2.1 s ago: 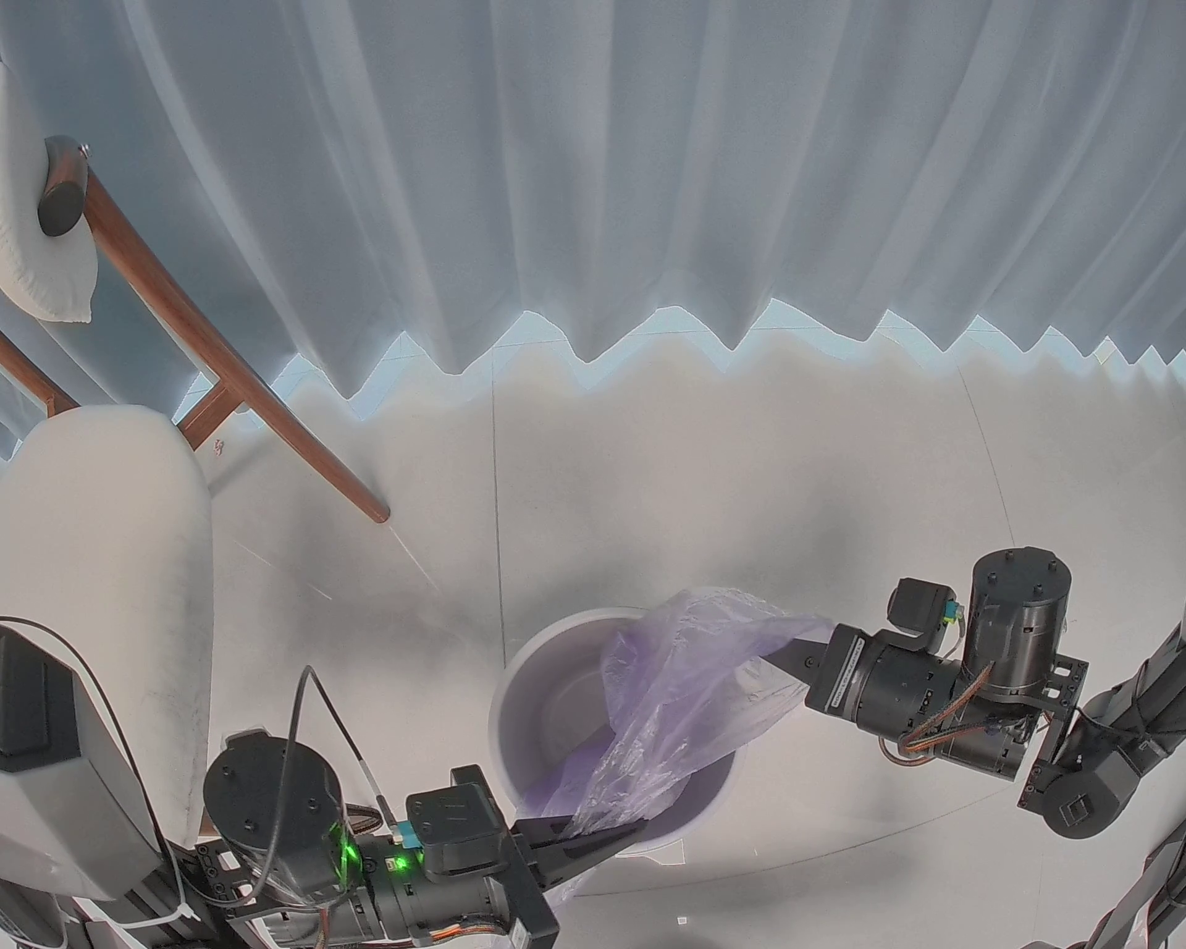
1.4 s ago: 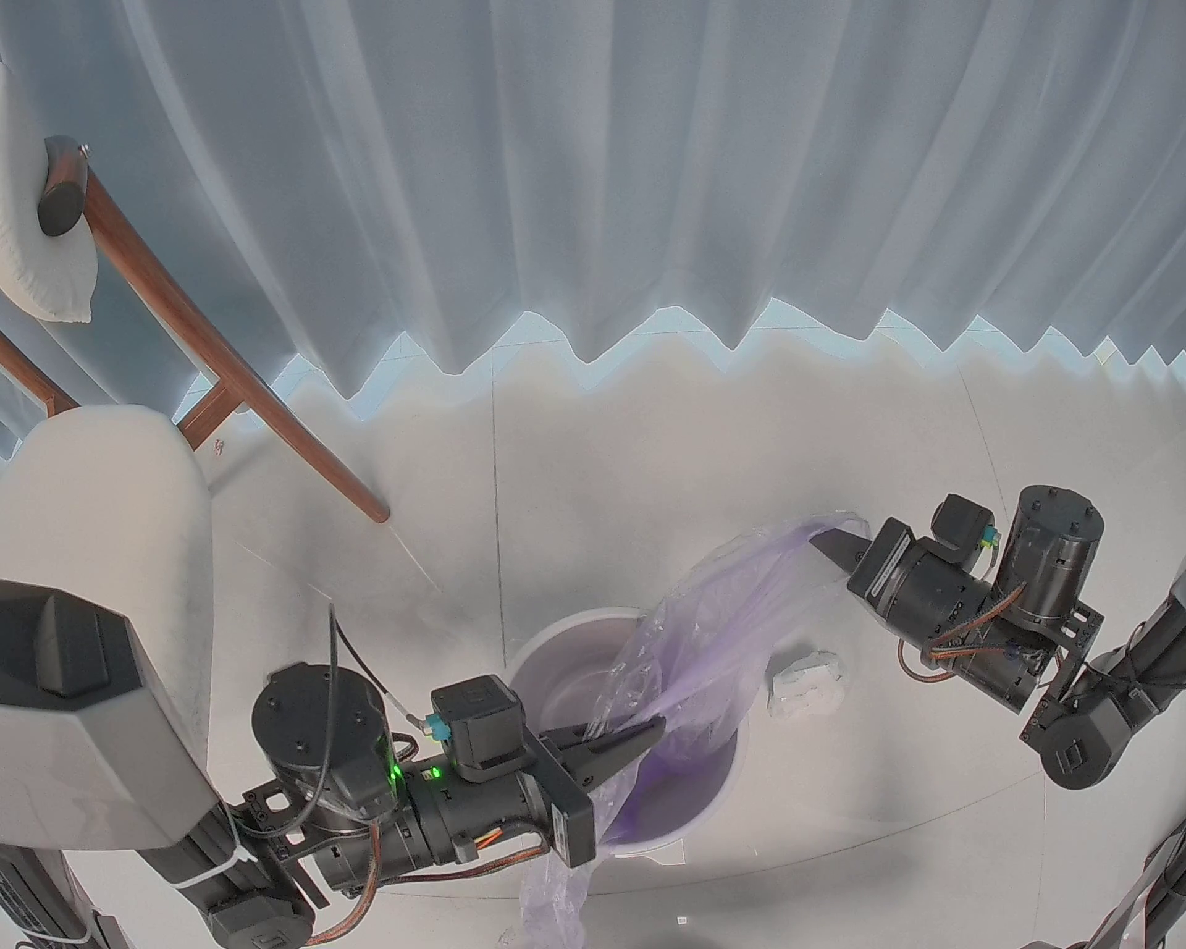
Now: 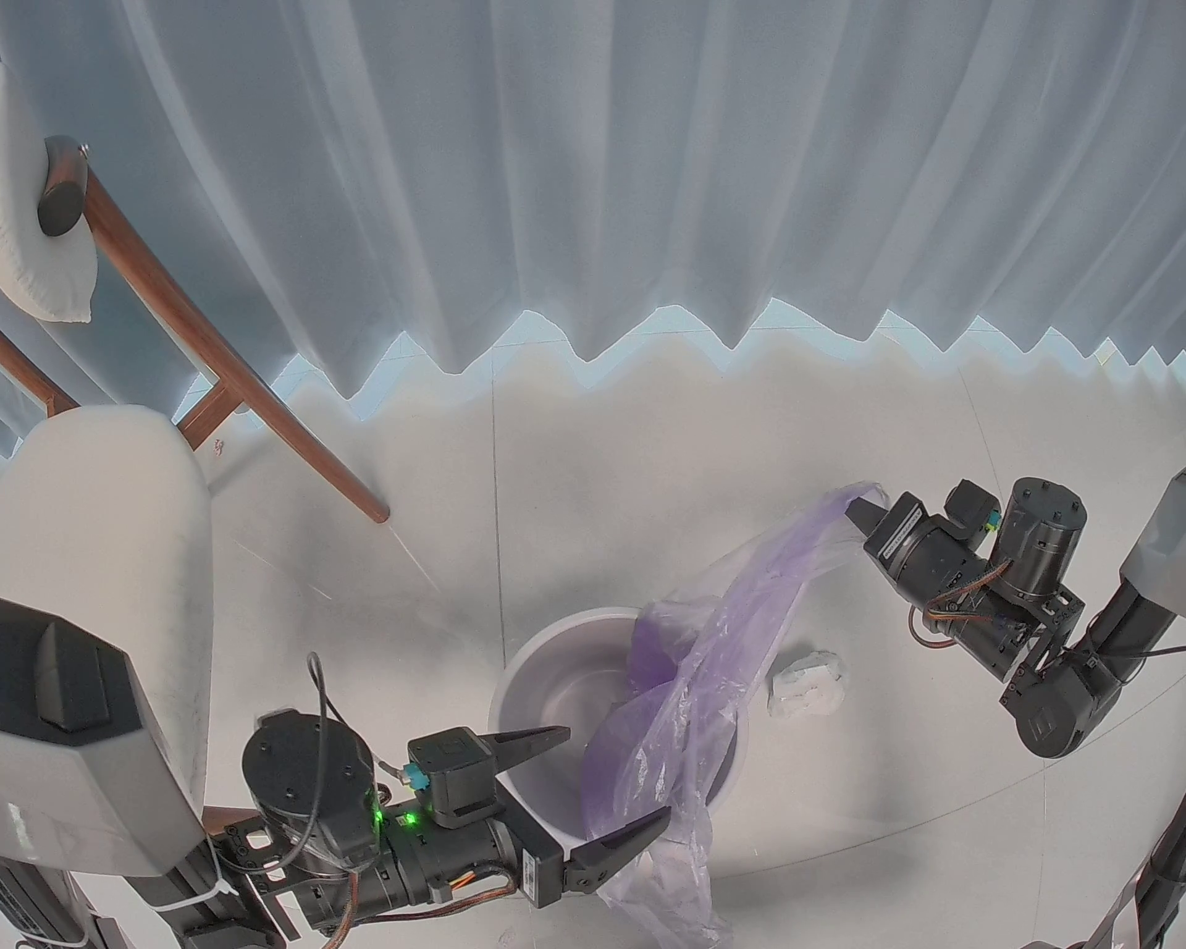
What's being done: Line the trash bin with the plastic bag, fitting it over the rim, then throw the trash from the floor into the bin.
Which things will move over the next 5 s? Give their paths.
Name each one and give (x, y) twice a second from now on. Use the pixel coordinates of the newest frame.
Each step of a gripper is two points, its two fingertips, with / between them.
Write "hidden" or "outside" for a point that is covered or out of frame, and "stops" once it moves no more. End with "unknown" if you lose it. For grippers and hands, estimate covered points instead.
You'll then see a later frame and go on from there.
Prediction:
purple plastic bag: (700, 701) (696, 698) (688, 698) (688, 708) (687, 718) (658, 728) (635, 741) (629, 754) (632, 743) (626, 710) (621, 677)
robot's left gripper: (568, 734)/(664, 813) (550, 745)/(644, 814) (524, 689)/(629, 744) (518, 777)/(615, 842) (556, 797)/(598, 821) (557, 676)/(562, 678) (476, 699)/(481, 700) (509, 699)/(513, 700) (517, 683)/(521, 683) (462, 651)/(466, 650) (447, 657)/(451, 657)
robot's right gripper: (838, 500)/(840, 503) (837, 503)/(839, 506) (836, 501)/(839, 504) (835, 504)/(837, 507) (833, 506)/(835, 508) (827, 528)/(830, 531) (824, 610)/(827, 612) (769, 646)/(772, 647) (760, 602)/(764, 604) (777, 536)/(781, 538) (764, 526)/(768, 528)

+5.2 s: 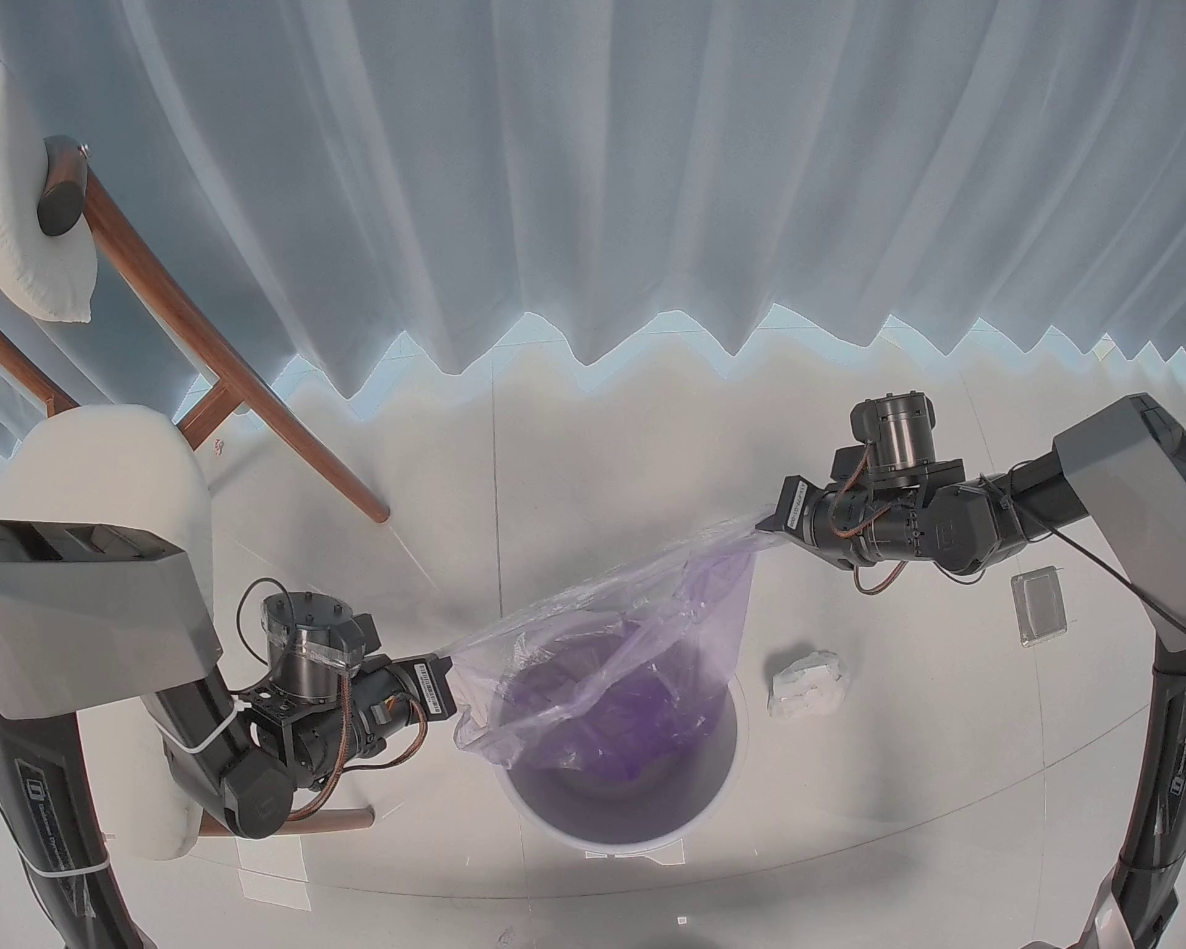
purple plastic bag: (619, 664) (619, 675) (626, 675) (619, 682) (615, 690) (637, 674) (634, 704) (625, 728) (619, 743) (617, 759) (617, 760)
robot's left gripper: (444, 661)/(448, 660) (447, 683)/(451, 682) (449, 675)/(453, 675) (453, 674)/(457, 674) (453, 682)/(457, 682) (456, 676)/(460, 676) (444, 703)/(448, 703) (444, 711)/(448, 711) (439, 717)/(443, 717) (418, 743)/(422, 744) (414, 753)/(418, 754)
robot's right gripper: (762, 530)/(766, 532) (762, 561)/(766, 563) (743, 555)/(806, 595) (712, 596)/(780, 646) (676, 606)/(744, 655) (742, 699)/(747, 702) (769, 813)/(774, 814) (758, 833)/(763, 833) (756, 844)/(761, 843) (762, 850)/(767, 849) (776, 847)/(781, 846)

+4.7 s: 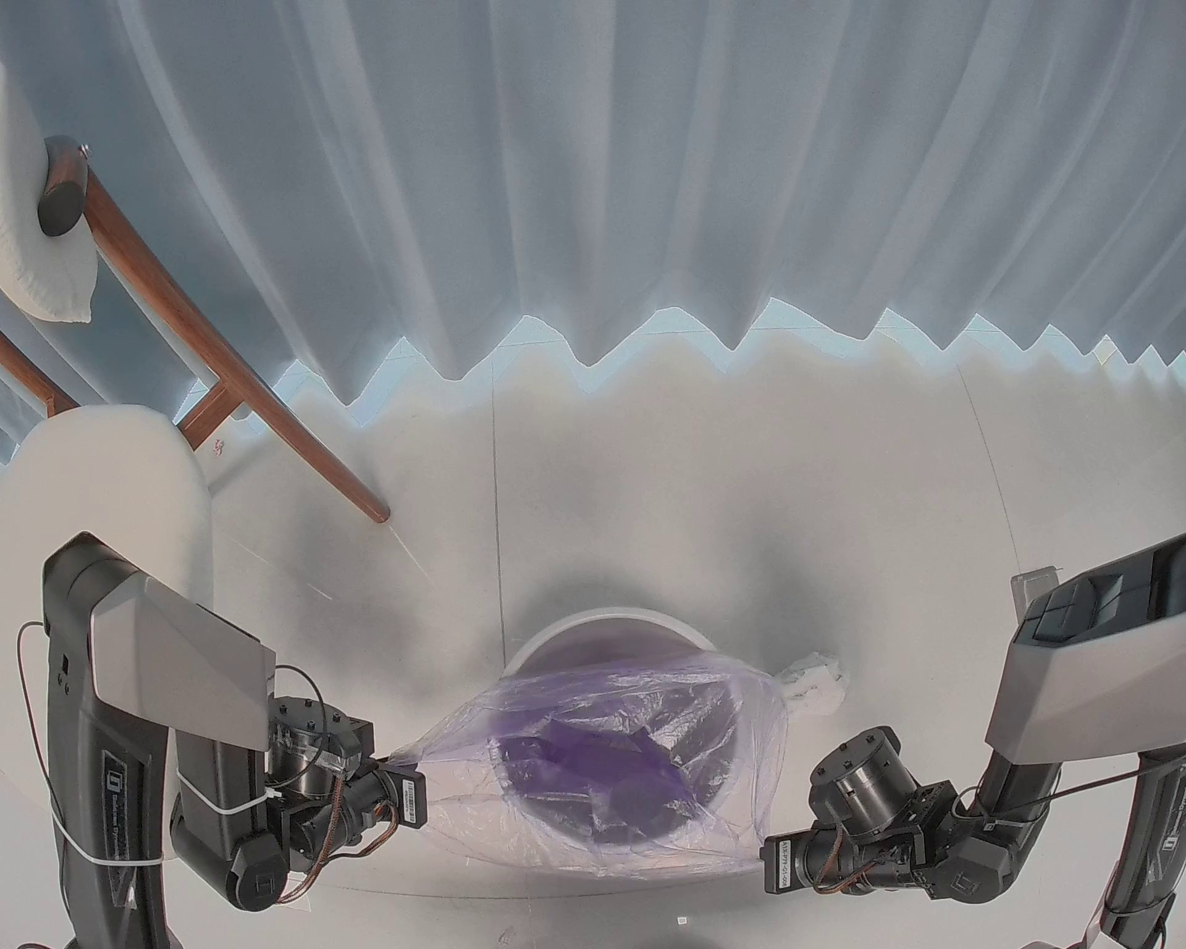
robot's left gripper: (409, 759)/(413, 760) (423, 739)/(427, 740) (380, 731)/(461, 748) (363, 708)/(457, 733) (411, 567)/(517, 597) (408, 236)/(486, 166) (370, 171)/(450, 139) (457, 482)/(534, 573) (497, 653)/(556, 746) (513, 649)/(572, 729) (522, 630)/(580, 704)
robot's right gripper: (768, 855)/(774, 854) (780, 838)/(785, 837) (755, 840)/(815, 829) (743, 815)/(820, 803) (754, 769)/(823, 755) (781, 654)/(846, 660) (892, 514)/(932, 545) (884, 551)/(929, 572) (866, 580)/(917, 594) (863, 585)/(914, 597) (862, 589)/(915, 598)

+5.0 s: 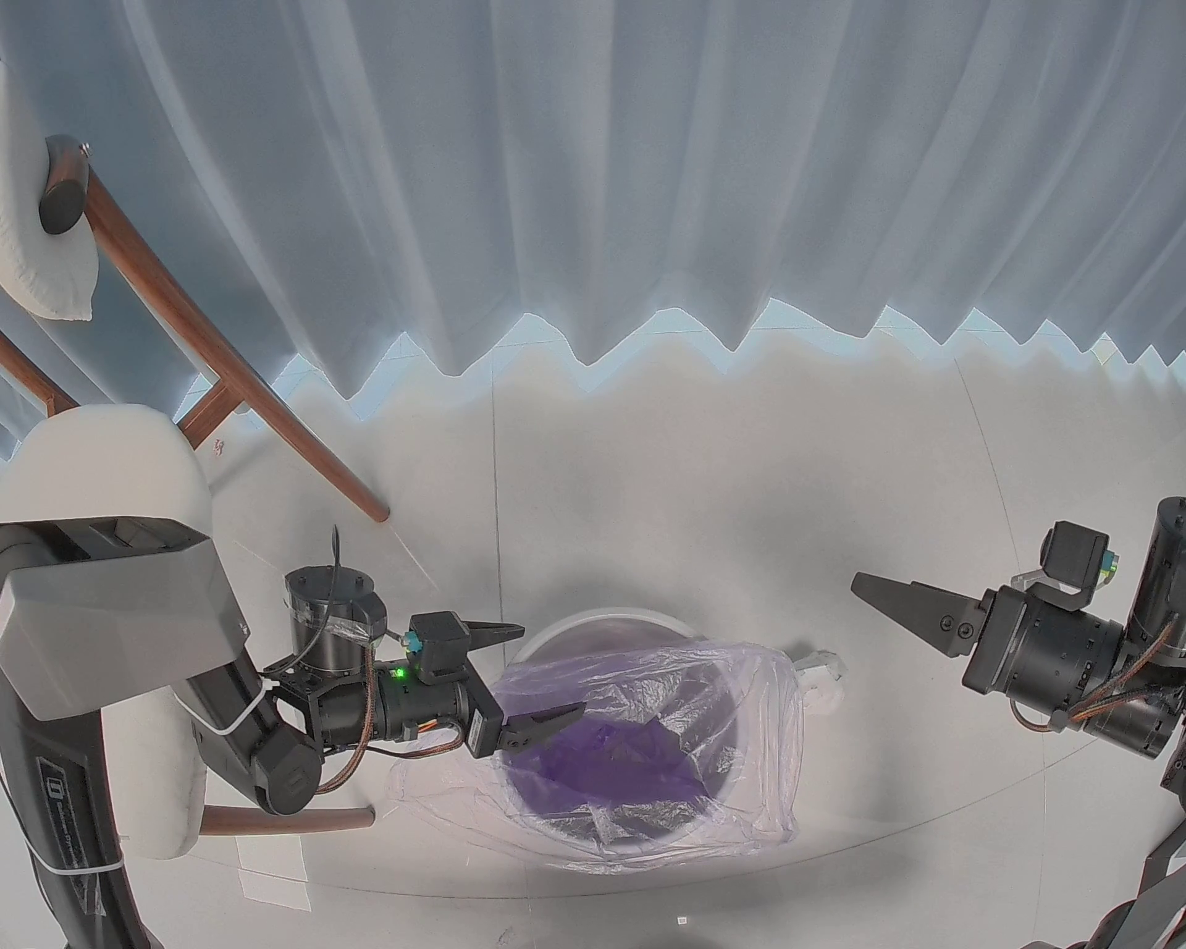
purple plastic bag: (615, 758) (612, 749) (612, 738) (613, 727) (613, 725) (619, 717) (617, 720) (612, 730) stops
robot's left gripper: (522, 630)/(580, 704) (550, 640)/(557, 647) (553, 570)/(557, 573) (564, 571)/(568, 574) (558, 570)/(561, 573) (562, 566)/(566, 566) (562, 585)/(564, 585) (551, 604)/(552, 604) (543, 616)/(545, 616) (533, 623)/(534, 622) (512, 621)/(543, 598)
robot's right gripper: (862, 589)/(915, 598) (858, 596)/(913, 602) (820, 653)/(887, 635) (763, 676)/(841, 643) (787, 662)/(792, 660) (791, 597)/(793, 599) (778, 591)/(780, 594) (763, 614)/(765, 617) (756, 640)/(758, 643) (756, 651)/(759, 653) (753, 608)/(781, 659)

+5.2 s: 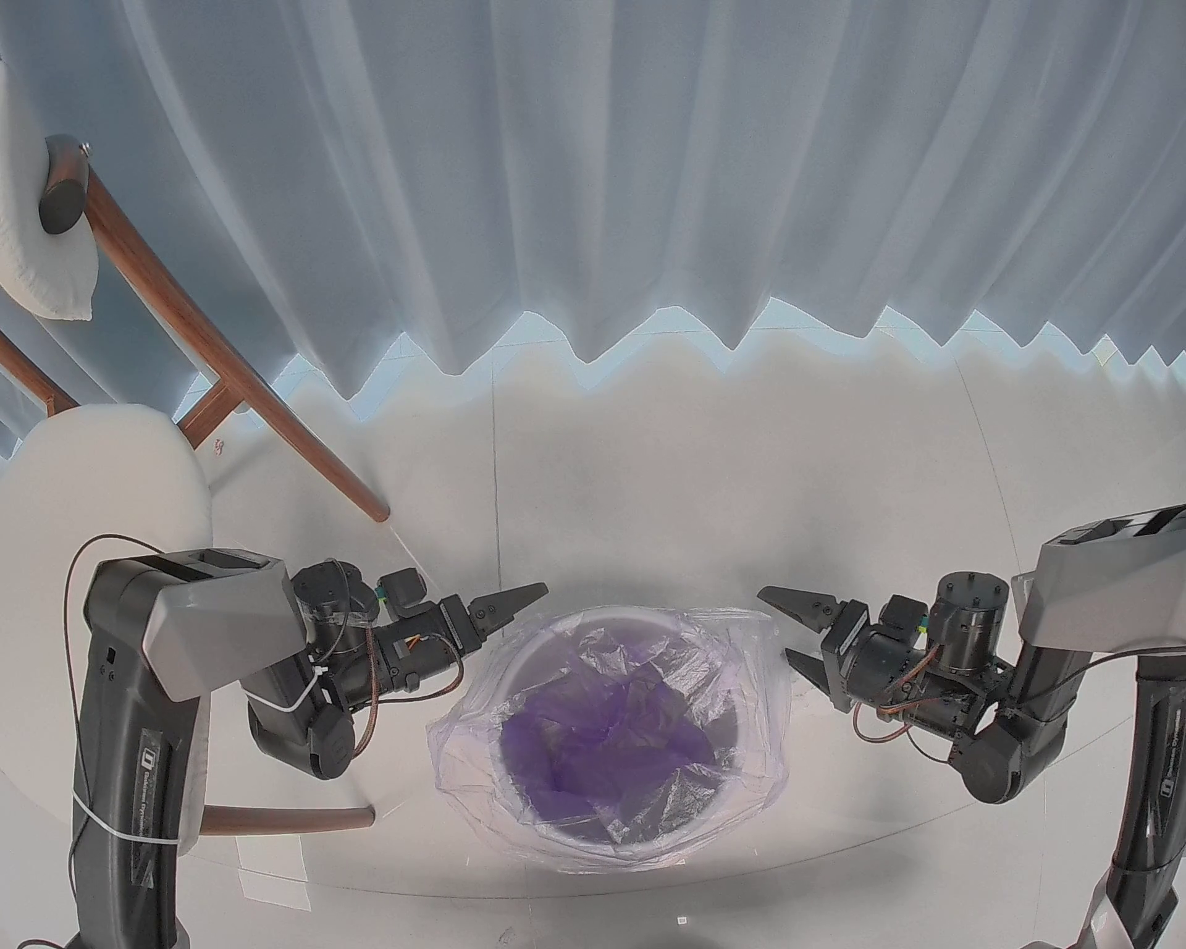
purple plastic bag: (613, 736) (613, 736) (611, 690) (610, 649) (612, 636) (612, 636) (615, 635) (620, 631) stops
round white trash bin: (619, 730) (619, 730) (616, 685) (613, 645) (613, 632) stops
robot's left gripper: (511, 612)/(542, 588) (500, 529)/(550, 532) (468, 470)/(517, 462) (477, 520)/(532, 508) (407, 564)/(487, 562) (406, 623)/(488, 632) (445, 634)/(456, 635) (460, 660)/(464, 660) (466, 662)/(470, 662) (479, 661)/(483, 661) (482, 659)/(486, 659)
robot's right gripper: (766, 601)/(788, 661) (811, 580)/(829, 634) (833, 594)/(851, 643) (821, 615)/(844, 662) (811, 632)/(838, 676) (802, 653)/(833, 694) (796, 668)/(831, 706) (792, 677)/(829, 714) (755, 717)/(795, 747) (687, 726)/(732, 757) (660, 702)/(709, 737)

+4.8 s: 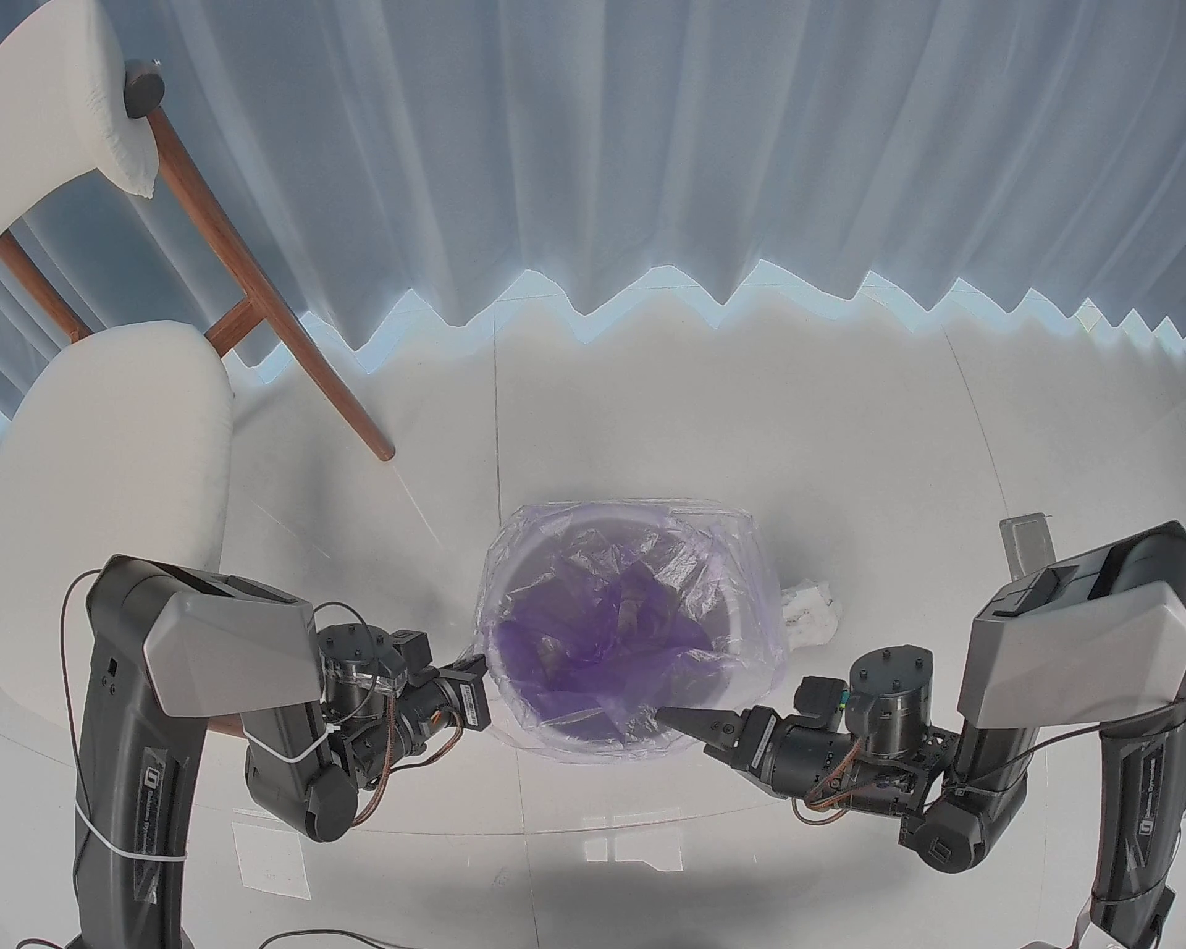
robot's left gripper: (482, 659)/(486, 659) (484, 660)/(488, 661) (488, 665)/(492, 665) (485, 674)/(489, 674) (484, 669)/(488, 670) (476, 683)/(481, 684) (427, 684)/(509, 693) (402, 615)/(495, 626) (396, 351)/(491, 323) (411, 322)/(447, 237) (393, 272)/(412, 141)
robot's right gripper: (663, 720)/(712, 753) (679, 713)/(691, 722) (701, 729)/(704, 731) (718, 737)/(722, 738) (711, 722)/(715, 722) (679, 715)/(747, 730) (701, 727)/(768, 745) (733, 705)/(795, 727) (791, 555)/(847, 590) (767, 488)/(829, 514) (728, 490)/(788, 510)

